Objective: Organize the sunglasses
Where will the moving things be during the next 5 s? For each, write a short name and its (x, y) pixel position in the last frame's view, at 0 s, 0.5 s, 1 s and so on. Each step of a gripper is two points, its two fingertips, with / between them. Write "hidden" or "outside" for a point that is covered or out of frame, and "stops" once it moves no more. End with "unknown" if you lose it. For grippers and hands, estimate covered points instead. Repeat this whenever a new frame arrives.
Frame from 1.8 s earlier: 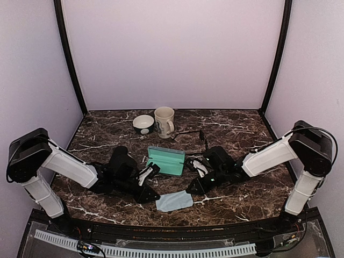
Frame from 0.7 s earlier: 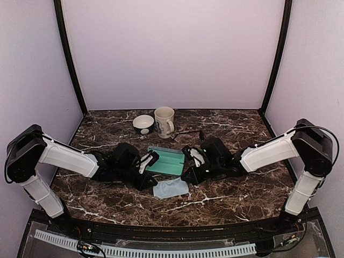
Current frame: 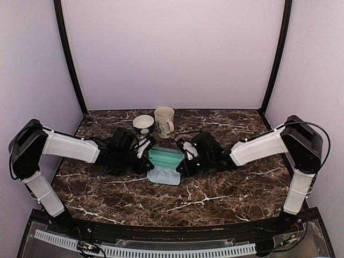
light blue cleaning cloth: (163, 176) (163, 172) (163, 169) stops
robot's left gripper: (152, 167)/(153, 167) (152, 162)/(152, 162) (152, 159)/(152, 159) stops
robot's right gripper: (177, 170)/(177, 170) (177, 166)/(178, 166) (178, 163)/(178, 163) stops

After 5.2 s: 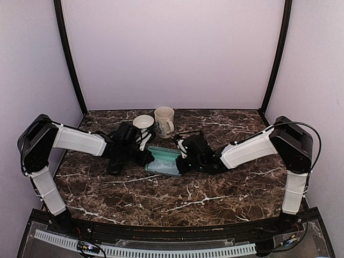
dark sunglasses: (195, 142) (195, 142) (195, 142) (195, 142) (195, 142) (195, 142) (195, 142) (195, 142) (199, 146) (206, 152) (218, 156)
robot's left gripper: (153, 159)/(153, 159) (153, 159)/(153, 159) (152, 159)/(154, 159) (148, 159)/(154, 161) (143, 158)/(151, 162) (134, 154)/(147, 159) stops
robot's right gripper: (177, 161)/(178, 161) (176, 161)/(178, 161) (176, 162)/(179, 161) (176, 162)/(180, 160) (175, 165)/(181, 162) (184, 155)/(196, 152) (201, 138)/(215, 137) (200, 146)/(212, 144) (204, 150)/(215, 149) (217, 156)/(228, 154) (236, 158)/(247, 157)

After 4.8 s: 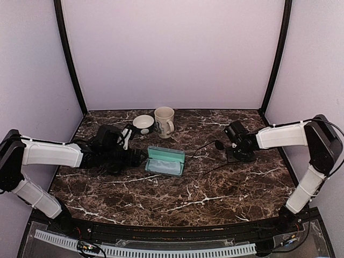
dark sunglasses: (216, 155) (221, 157) (221, 159) (221, 161) (222, 162) (222, 163) (210, 165) (204, 166) (200, 167) (198, 166) (197, 166)
robot's left gripper: (133, 152)/(147, 157) (134, 153)/(148, 157) (135, 153)/(148, 156) (136, 153)/(150, 158) (143, 155)/(156, 162) (155, 157)/(166, 168) (169, 156)/(175, 174) (175, 155)/(181, 175) (180, 157)/(185, 176) (178, 153)/(187, 170) (178, 152)/(189, 168)
robot's right gripper: (230, 158)/(241, 157) (232, 161)/(243, 161) (232, 163)/(239, 164) (235, 162)/(238, 163) (237, 158)/(239, 159) (238, 157)/(239, 157) (223, 160)/(223, 160) (213, 162)/(213, 162) (211, 162)/(211, 162) (209, 164)/(210, 164) (208, 165)/(209, 165)

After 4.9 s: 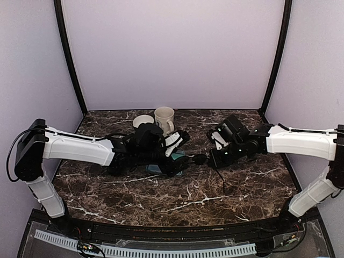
dark sunglasses: (197, 166) (193, 169) (191, 173) (189, 175) stops
robot's left gripper: (177, 151)/(188, 167) (176, 155)/(182, 178) (176, 158)/(176, 186) (178, 162)/(176, 189) (177, 154)/(183, 179) (172, 161)/(181, 175) (172, 171)/(176, 178) (173, 172)/(175, 176) (172, 172)/(174, 174) stops
robot's right gripper: (208, 165)/(209, 164) (205, 166)/(205, 166) (202, 174)/(203, 174) (200, 175)/(201, 175) (198, 173)/(199, 172) (200, 171)/(200, 171) (200, 171)/(200, 171) (200, 171)/(200, 171) (200, 171)/(201, 171) (196, 172)/(202, 171) (195, 170)/(203, 169)

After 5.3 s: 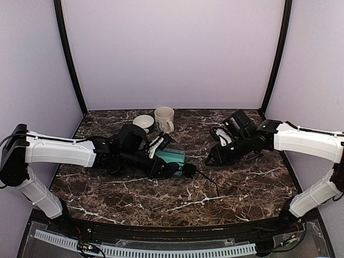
dark sunglasses: (187, 174) (187, 173) (185, 171) (182, 168) (181, 167) (181, 167) (178, 165) (178, 166) (179, 168) (179, 171) (180, 174)
robot's left gripper: (170, 170)/(173, 172) (171, 169)/(173, 170) (171, 169)/(174, 171) (172, 169)/(175, 171) (172, 171)/(175, 172) (170, 169)/(172, 170) (167, 165)/(168, 164) (167, 168)/(168, 168) (168, 168)/(169, 168) (167, 172)/(168, 172) (167, 174)/(168, 174)
robot's right gripper: (206, 164)/(213, 163) (209, 175)/(214, 174) (201, 175)/(205, 174) (193, 173)/(198, 173) (196, 169)/(206, 167) (197, 168)/(207, 163) (188, 163)/(196, 155) (183, 164)/(189, 157) (191, 173)/(200, 161) (183, 174)/(191, 163) (179, 176)/(181, 170)

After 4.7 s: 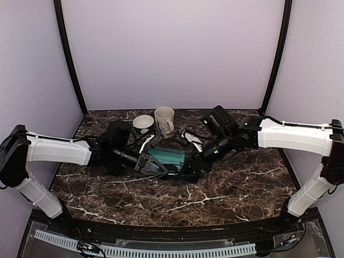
dark sunglasses: (179, 173) (180, 174) (180, 175) (180, 176) (180, 177) (176, 177) (173, 177) (169, 178) (167, 181) stops
robot's left gripper: (167, 173)/(168, 173) (167, 175)/(168, 175) (168, 174)/(168, 174) (167, 175)/(168, 176) (166, 176)/(167, 177) (162, 176)/(163, 178) (157, 172)/(158, 179) (166, 171)/(166, 175) (169, 177)/(168, 178) (171, 183)/(171, 183) (171, 183)/(171, 183)
robot's right gripper: (179, 177)/(184, 168) (180, 176)/(181, 172) (187, 184)/(189, 179) (188, 180)/(189, 177) (190, 182)/(190, 180) (191, 183)/(191, 181) (191, 183)/(191, 181) (178, 181)/(178, 179) (176, 180)/(176, 178) stops

